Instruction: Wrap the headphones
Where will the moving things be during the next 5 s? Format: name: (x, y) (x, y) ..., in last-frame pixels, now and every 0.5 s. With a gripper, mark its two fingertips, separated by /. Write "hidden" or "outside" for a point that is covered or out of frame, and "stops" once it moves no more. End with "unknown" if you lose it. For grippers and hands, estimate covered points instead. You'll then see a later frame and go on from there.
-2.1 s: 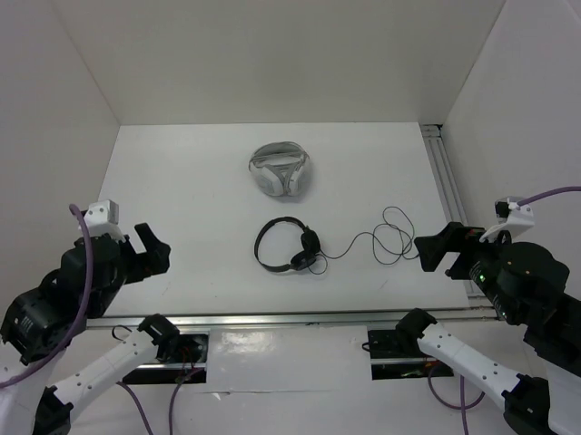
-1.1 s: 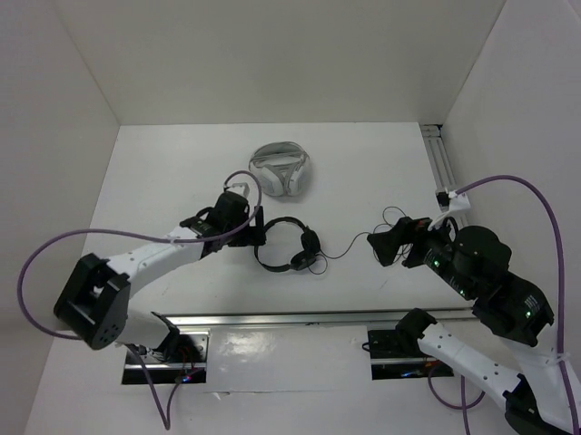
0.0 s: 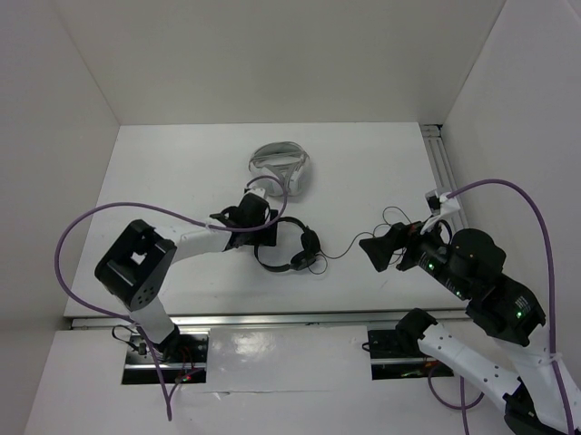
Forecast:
black wired headphones: (288, 245) (288, 245) (285, 245) (281, 245) (257, 216) (226, 193) (220, 190) (223, 191) (222, 189) stops
robot's left gripper: (245, 236)/(272, 239) (242, 238)/(268, 241) (255, 239)/(265, 240) (247, 249)/(247, 249) (219, 211)/(219, 211) (172, 194)/(172, 194) (172, 188)/(172, 188) (176, 190)/(176, 190) (180, 191)/(180, 191) (180, 189)/(180, 189) (169, 186)/(169, 186)
robot's right gripper: (361, 239)/(389, 230) (362, 240)/(391, 231) (363, 240)/(391, 230) (352, 243)/(375, 229) (317, 219)/(340, 199) (295, 220)/(316, 199) (293, 220)/(313, 199) (299, 220)/(319, 198) (292, 231)/(309, 212) (290, 229)/(303, 216) (298, 226)/(302, 222)

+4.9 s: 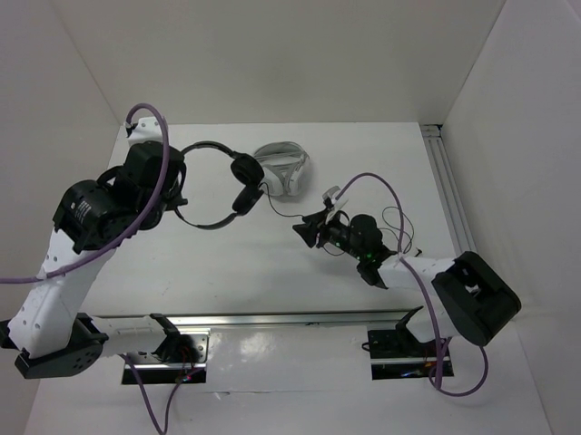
black wired headphones: (220, 185) (220, 188) (239, 206) (271, 250) (285, 296) (279, 296) (268, 279) (272, 248) (257, 206) (238, 165) (232, 168)
robot's left gripper: (171, 187)/(171, 187) (169, 184)/(169, 184) (196, 200)/(196, 200) (243, 231)/(243, 231) (268, 264)/(268, 264) (263, 260)/(263, 260) (247, 240)/(247, 240) (242, 221)/(242, 221) (211, 195)/(211, 195) (191, 166)/(191, 166) (187, 169)/(187, 169)
robot's right gripper: (294, 225)/(302, 218) (304, 225)/(304, 225) (300, 215)/(300, 215) (306, 220)/(306, 220) (309, 218)/(309, 218) (300, 222)/(300, 222) (280, 228)/(280, 228) (256, 242)/(258, 237) (256, 250)/(256, 249) (259, 269)/(259, 269) (249, 272)/(249, 272)

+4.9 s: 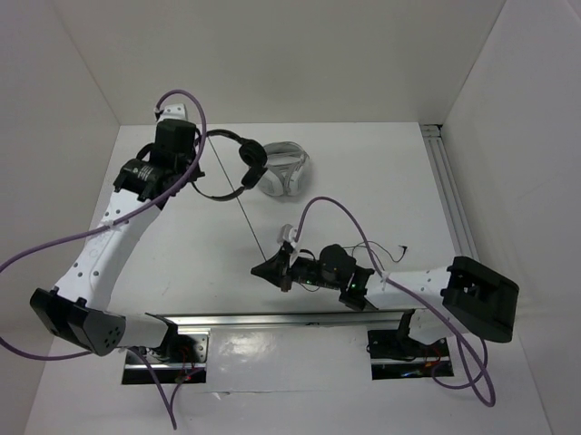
black wired headphones: (231, 166) (245, 186) (248, 213) (260, 246) (268, 268) (274, 255) (271, 213) (268, 171) (250, 141) (244, 169) (243, 218)
robot's left gripper: (188, 166)/(188, 166) (204, 176)/(204, 176) (213, 201)/(213, 201) (231, 232)/(231, 232) (244, 246)/(244, 246) (246, 230)/(246, 230) (233, 197)/(233, 197) (225, 162)/(225, 162) (204, 138)/(204, 138) (205, 163)/(205, 163) (212, 204)/(212, 204)
robot's right gripper: (251, 271)/(251, 271) (245, 250)/(245, 250) (278, 225)/(278, 225) (297, 197)/(300, 195) (305, 182)/(307, 181) (277, 200)/(277, 200) (251, 225)/(253, 223) (256, 244)/(257, 243) (258, 271)/(258, 271) (248, 265)/(248, 265) (281, 231)/(281, 231)

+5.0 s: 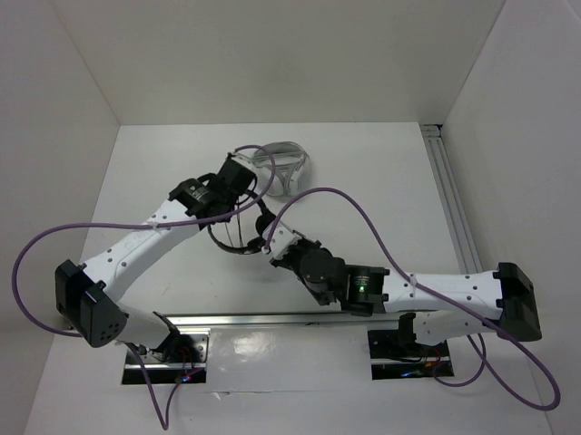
black wired headphones: (243, 222) (264, 244) (275, 258) (277, 253) (274, 219) (269, 186) (264, 173) (243, 165) (243, 193) (256, 238) (263, 266)
robot's left gripper: (212, 207)/(212, 207) (234, 230)/(234, 230) (248, 241)/(248, 241) (251, 226)/(251, 226) (235, 198)/(235, 198) (223, 170)/(223, 170) (214, 162)/(214, 162) (195, 153)/(195, 153) (195, 175)/(195, 175) (226, 224)/(226, 224) (243, 251)/(243, 251)
robot's right gripper: (282, 229)/(282, 229) (306, 197)/(306, 197) (320, 173)/(320, 173) (291, 186)/(291, 186) (268, 213)/(268, 213) (259, 232)/(259, 232) (269, 247)/(269, 247) (253, 276)/(253, 276) (258, 270)/(258, 270) (283, 239)/(283, 239) (304, 210)/(304, 210)

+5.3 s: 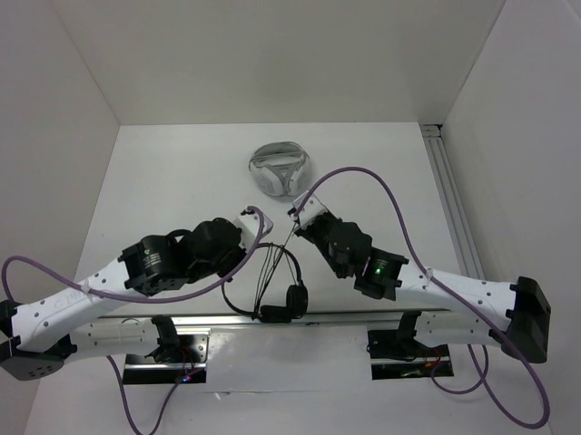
black wired headphones: (267, 284) (267, 277) (271, 261) (274, 244) (279, 235) (287, 233) stops
robot's left gripper: (242, 256)/(242, 256) (243, 245)/(243, 245) (247, 227)/(247, 227) (246, 210)/(246, 210) (245, 204)/(245, 204) (255, 203)/(255, 203) (263, 202)/(263, 202) (262, 208)/(262, 208) (262, 214)/(262, 214) (258, 226)/(258, 226) (257, 226)/(257, 226)
robot's right gripper: (304, 202)/(304, 202) (288, 214)/(288, 214) (271, 223)/(272, 223) (272, 232)/(274, 229) (276, 236)/(277, 234) (276, 237)/(280, 230) (282, 233)/(291, 221) (292, 220)/(292, 220) (287, 237)/(288, 236) (291, 251)/(295, 248) (283, 256)/(289, 249)

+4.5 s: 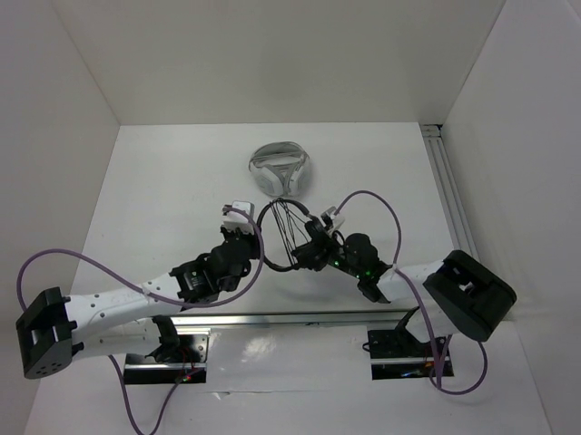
black wired headphones: (292, 236) (290, 236) (288, 234) (283, 235) (280, 244) (278, 260) (277, 264) (278, 263) (281, 262) (289, 244) (290, 237)
robot's left gripper: (258, 226)/(258, 226) (257, 226)/(257, 226) (253, 221)/(253, 221) (246, 223)/(246, 223) (243, 234)/(243, 234) (243, 249)/(243, 249) (249, 258)/(249, 258) (244, 250)/(244, 250) (249, 248)/(249, 248) (260, 229)/(260, 229) (260, 230)/(261, 230)
robot's right gripper: (291, 251)/(295, 249) (283, 256)/(289, 249) (287, 252)/(295, 246) (313, 241)/(327, 237) (341, 225)/(357, 226) (341, 225)/(359, 226) (340, 227)/(358, 226) (339, 228)/(357, 228) (336, 228)/(354, 227) (333, 230)/(351, 228) (332, 231)/(349, 228)

